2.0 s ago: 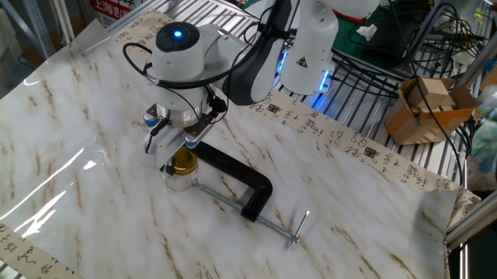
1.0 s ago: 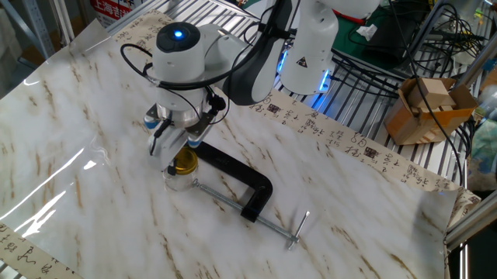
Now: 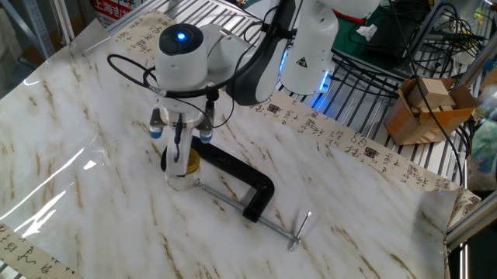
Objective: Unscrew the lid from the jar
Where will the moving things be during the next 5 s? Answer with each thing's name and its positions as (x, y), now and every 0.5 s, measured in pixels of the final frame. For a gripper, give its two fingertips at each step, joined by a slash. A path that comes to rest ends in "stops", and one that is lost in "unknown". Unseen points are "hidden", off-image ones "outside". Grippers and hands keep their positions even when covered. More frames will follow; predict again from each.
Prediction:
gripper: (185, 152)/(182, 174) (183, 152)/(186, 174) (181, 152)/(188, 173) (178, 153)/(191, 173) (176, 154)/(193, 172) (174, 156)/(196, 171) (174, 156)/(196, 171) (174, 156)/(196, 171) (173, 154)/(201, 173) (173, 149)/(200, 169) (176, 145)/(198, 169)

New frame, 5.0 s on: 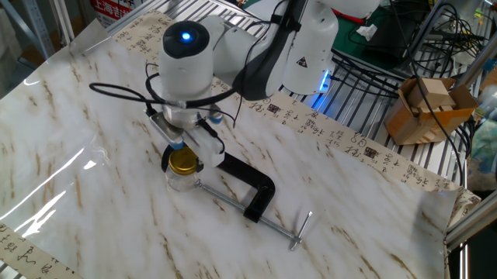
gripper: (176, 145)/(198, 169) (178, 142)/(195, 169) (182, 141)/(192, 169) (186, 140)/(189, 169) (190, 140)/(185, 168) (193, 142)/(182, 168) (195, 145)/(176, 168) (195, 148)/(173, 170) (194, 150)/(173, 172) stops

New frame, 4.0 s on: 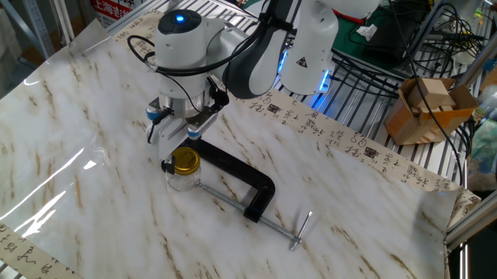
gold jar lid: (186, 160) (186, 160) (186, 160) (186, 160) (186, 160) (186, 160) (186, 160) (190, 160) (193, 160) (196, 160) (198, 160)
gripper: (194, 150)/(173, 171) (194, 150)/(173, 172) (193, 152)/(174, 174) (193, 151)/(175, 175) (193, 151)/(175, 175) (193, 151)/(175, 175) (190, 153)/(177, 172) (193, 152)/(182, 172) (194, 151)/(187, 172) (195, 151)/(192, 173) (196, 151)/(200, 173)

